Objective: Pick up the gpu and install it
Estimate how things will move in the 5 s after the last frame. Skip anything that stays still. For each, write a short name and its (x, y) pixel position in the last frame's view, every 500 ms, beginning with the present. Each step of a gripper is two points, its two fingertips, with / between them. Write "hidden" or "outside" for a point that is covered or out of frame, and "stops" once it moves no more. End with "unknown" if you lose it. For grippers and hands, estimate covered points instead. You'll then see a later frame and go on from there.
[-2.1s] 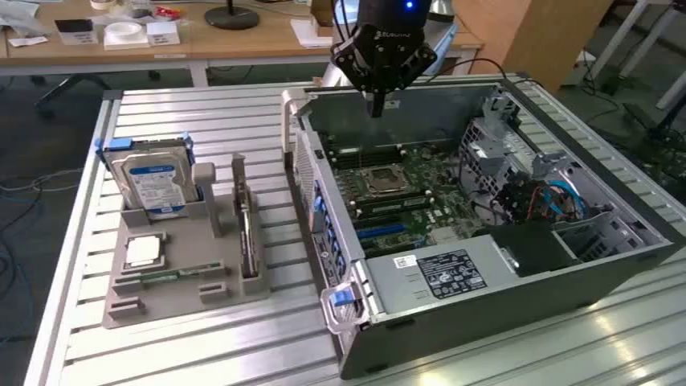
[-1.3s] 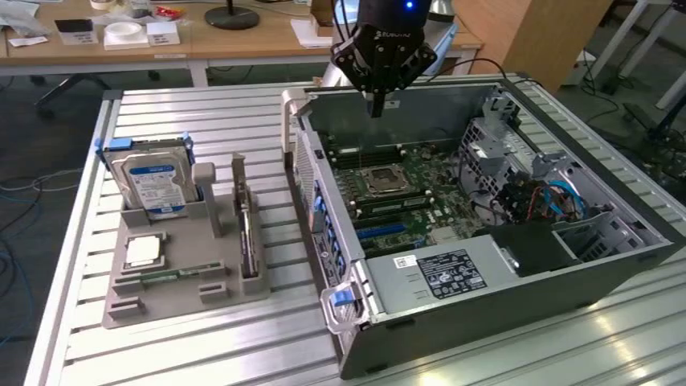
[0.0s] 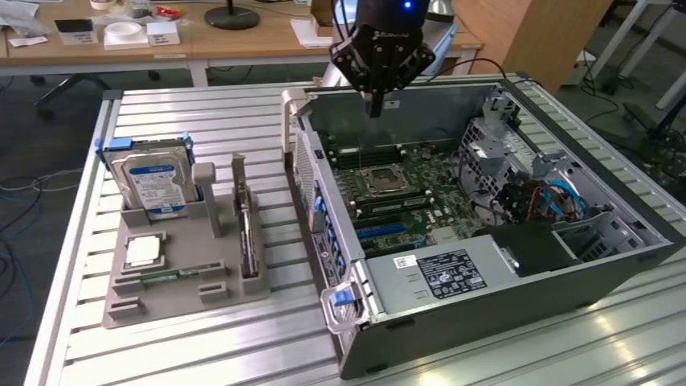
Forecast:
gripper: (371, 113)/(371, 113) (367, 113)/(366, 113) (360, 114)/(360, 114) (354, 114)/(354, 114) (347, 115)/(347, 115) (341, 115)/(341, 115) (336, 116)/(335, 116) (329, 117)/(329, 117) (323, 117)/(322, 117) (315, 118)/(315, 118) (308, 118)/(308, 118)

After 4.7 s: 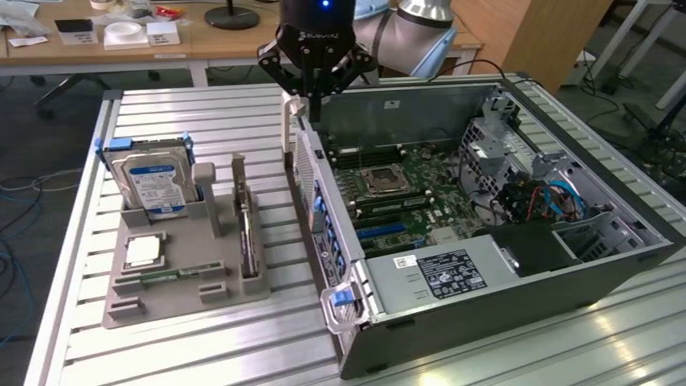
gripper: (313, 118)/(312, 118) (305, 119)/(304, 119) (297, 119)/(296, 119) (289, 120)/(289, 120) (282, 121)/(281, 121) (275, 121)/(275, 121) (269, 122)/(269, 122) (263, 123)/(263, 123) (261, 123)/(260, 123) stops

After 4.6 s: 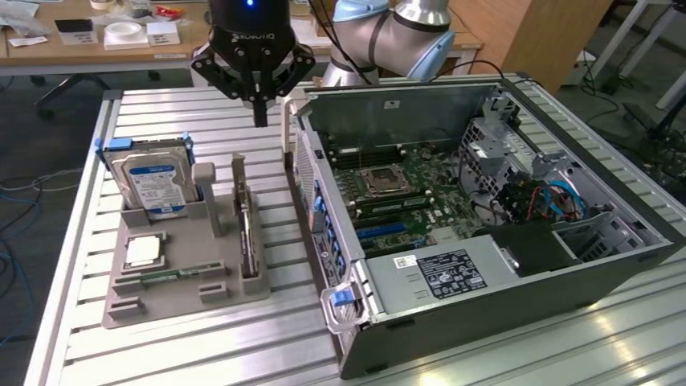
gripper: (260, 123)/(260, 123) (256, 123)/(256, 123) (250, 124)/(250, 124) (243, 124)/(243, 124) (237, 125)/(237, 125) (233, 125)/(233, 125) (233, 126)/(233, 126) (234, 130)/(233, 130) (235, 137)/(235, 137) (236, 144)/(235, 144) (236, 149)/(235, 149)

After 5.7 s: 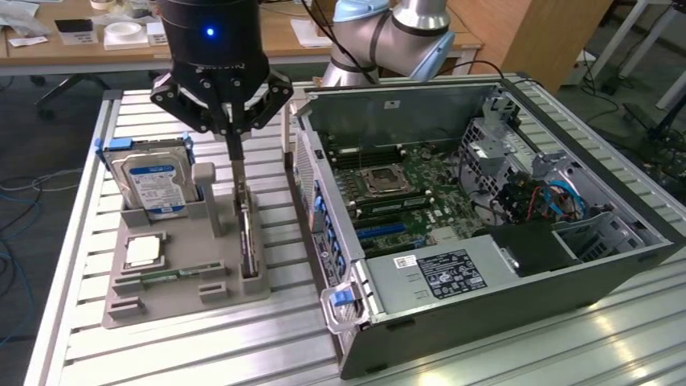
gripper: (236, 156)/(236, 156) (236, 156)/(236, 156) (236, 156)/(236, 156) (237, 156)/(236, 156) (247, 155)/(226, 157) (253, 154)/(219, 157) (256, 153)/(216, 156) (256, 153)/(216, 156) (256, 155)/(216, 158) (257, 161)/(217, 164) (257, 166)/(218, 170)

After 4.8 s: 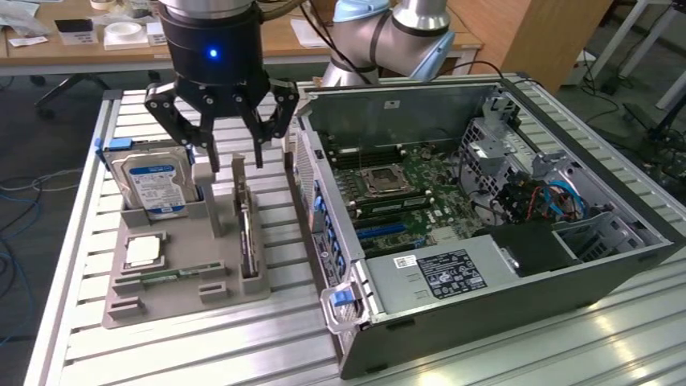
gripper: (257, 164)/(218, 167) (257, 170)/(219, 173) (258, 172)/(219, 175) (258, 172)/(219, 175) (258, 174)/(220, 177) (258, 175)/(220, 178) (258, 176)/(220, 179) (258, 178)/(221, 181) stops

